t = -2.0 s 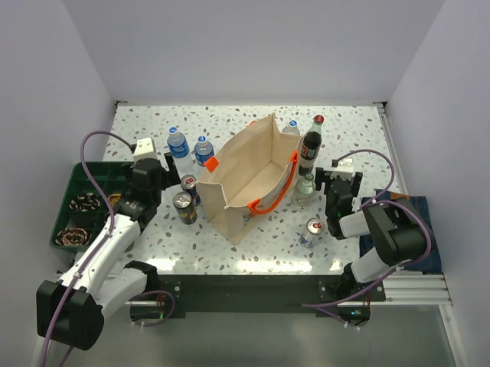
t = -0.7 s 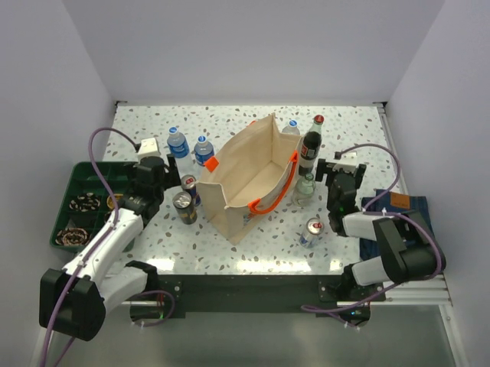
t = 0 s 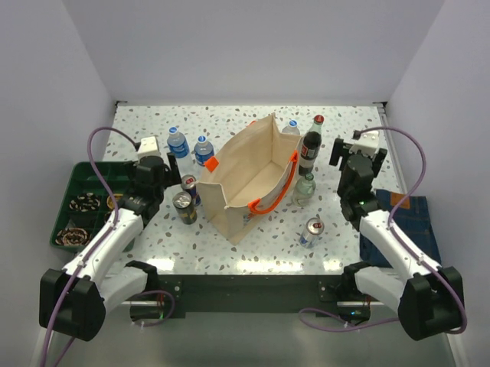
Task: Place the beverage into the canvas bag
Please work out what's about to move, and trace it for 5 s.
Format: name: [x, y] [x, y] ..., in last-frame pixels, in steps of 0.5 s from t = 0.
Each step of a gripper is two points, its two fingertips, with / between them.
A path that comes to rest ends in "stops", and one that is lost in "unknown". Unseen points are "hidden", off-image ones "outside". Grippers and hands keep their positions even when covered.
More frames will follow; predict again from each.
robot's left gripper: [144, 175]/[172, 170] [147, 173]/[174, 168] [148, 172]/[175, 168] [148, 172]/[176, 168] [148, 172]/[175, 168] [147, 172]/[174, 168] [147, 173]/[174, 168] [148, 171]/[176, 167] [153, 166]/[180, 164] [168, 156]/[194, 161] [199, 151]/[216, 163]
robot's right gripper: [342, 148]/[369, 154] [339, 143]/[367, 149] [317, 133]/[342, 139] [310, 123]/[334, 129] [309, 125]/[325, 128] [311, 120]/[319, 121] [311, 120]/[320, 121] [312, 120]/[320, 120] [314, 120]/[322, 120] [316, 117]/[325, 117] [319, 117]/[328, 117]

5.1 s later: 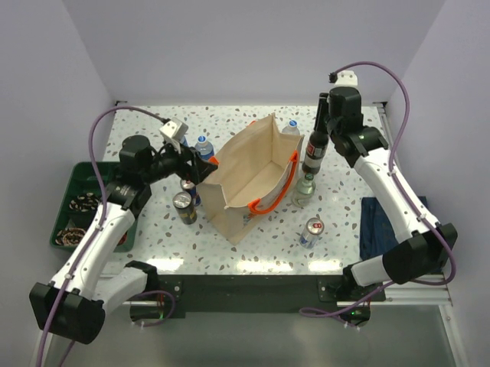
glass cola bottle: [317, 146] [319, 146] [321, 142] [322, 133] [324, 126] [323, 114] [325, 103] [320, 96] [293, 98] [281, 112] [282, 126]
robot's left gripper: [200, 153]/[216, 165] [205, 163]/[214, 170] [213, 168]/[214, 168] [213, 167]/[213, 167] [213, 167]/[213, 167] [213, 167]/[213, 167] [214, 167]/[214, 167] [214, 166]/[214, 166] [216, 162]/[216, 162] stops
robot's right gripper: [319, 116]/[328, 117] [321, 116]/[330, 116] [323, 113]/[333, 113] [327, 102]/[336, 102] [335, 81]/[345, 82] [334, 71]/[344, 72] [339, 53]/[349, 54] [339, 34]/[350, 35] [305, 42]/[314, 42] [286, 59]/[294, 59] [288, 84]/[296, 83]

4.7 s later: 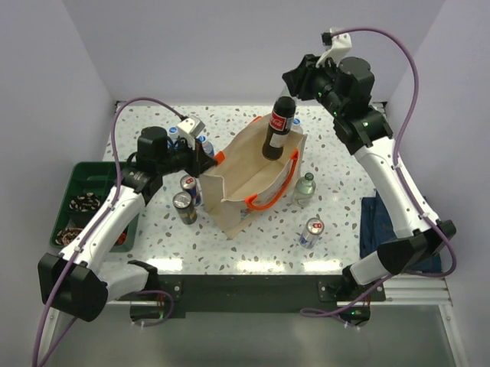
glass cola bottle: [281, 123] [283, 128] [280, 137] [278, 145] stops
robot's left gripper: [217, 161]/[217, 161] [217, 160]/[217, 160] [217, 159]/[217, 159] [218, 158]/[218, 158] [218, 156]/[218, 156] [218, 153]/[218, 153] [219, 151]/[219, 151] [220, 157]/[220, 157] [218, 153]/[223, 156] [217, 152]/[223, 156] [213, 149]/[222, 154]
robot's right gripper: [285, 73]/[293, 72] [286, 89]/[294, 87] [275, 104]/[283, 101] [272, 114]/[280, 112] [273, 118]/[281, 116] [275, 120]/[283, 117] [274, 122]/[282, 119] [272, 117]/[280, 115] [272, 117]/[281, 114] [269, 99]/[288, 96] [281, 98]/[312, 98]

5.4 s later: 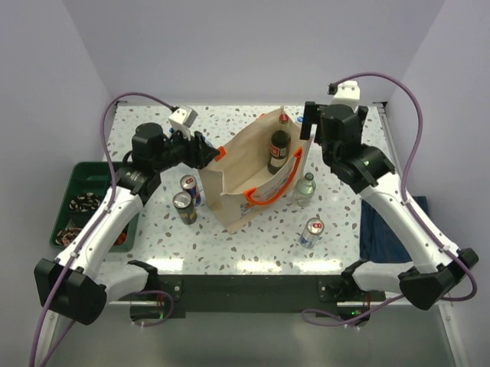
robot's left gripper: [209, 146]/[219, 151] [183, 136]/[199, 139] [169, 144]/[186, 144] [173, 149]/[189, 149] [176, 155]/[191, 156] [180, 160]/[194, 160] [176, 175]/[194, 176] [178, 179]/[197, 181] [179, 182]/[198, 183] [181, 184]/[198, 185] [183, 180]/[198, 182]
robot's right gripper: [309, 122]/[343, 124] [306, 149]/[336, 152] [292, 149]/[313, 152] [290, 144]/[309, 147] [294, 150]/[297, 150] [299, 155]/[300, 155] [302, 157]/[302, 157] stops

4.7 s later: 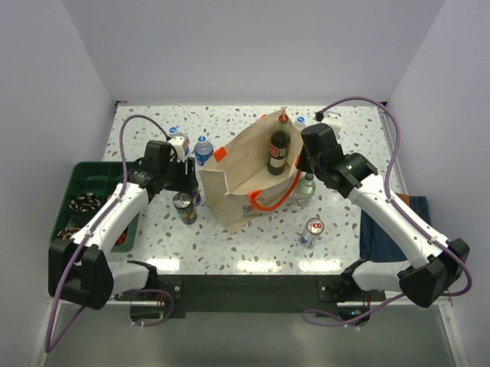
blue and silver energy drink can: [191, 190] [190, 187] [188, 184] [186, 174] [182, 159] [188, 152] [201, 138] [218, 133] [246, 145] [266, 153] [278, 158]
robot's left gripper: [182, 183]/[197, 185] [183, 180]/[198, 182] [179, 180]/[194, 182] [175, 172]/[191, 173] [170, 151]/[187, 152] [173, 141]/[190, 144] [186, 124]/[202, 129] [205, 118]/[219, 124] [234, 130]/[248, 137] [260, 139]/[272, 146] [276, 146]/[287, 155]

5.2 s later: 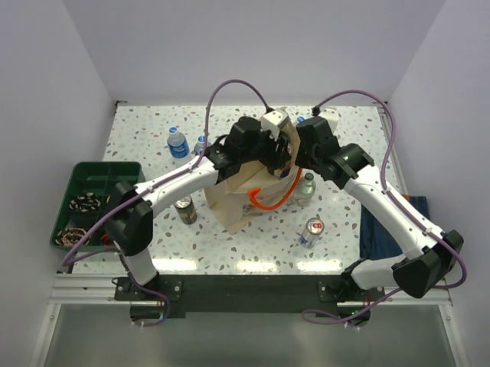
blue and silver energy drink can: [282, 160] [285, 159] [289, 163] [288, 167] [287, 170] stops
robot's left gripper: [279, 147]/[290, 156] [282, 144]/[295, 152] [286, 149]/[298, 157] [286, 154]/[298, 162] [284, 158]/[296, 166] [285, 157]/[297, 165] [284, 157]/[296, 165] [281, 159]/[296, 169] [281, 158]/[297, 168] [282, 154]/[298, 165] [276, 146]/[294, 158]

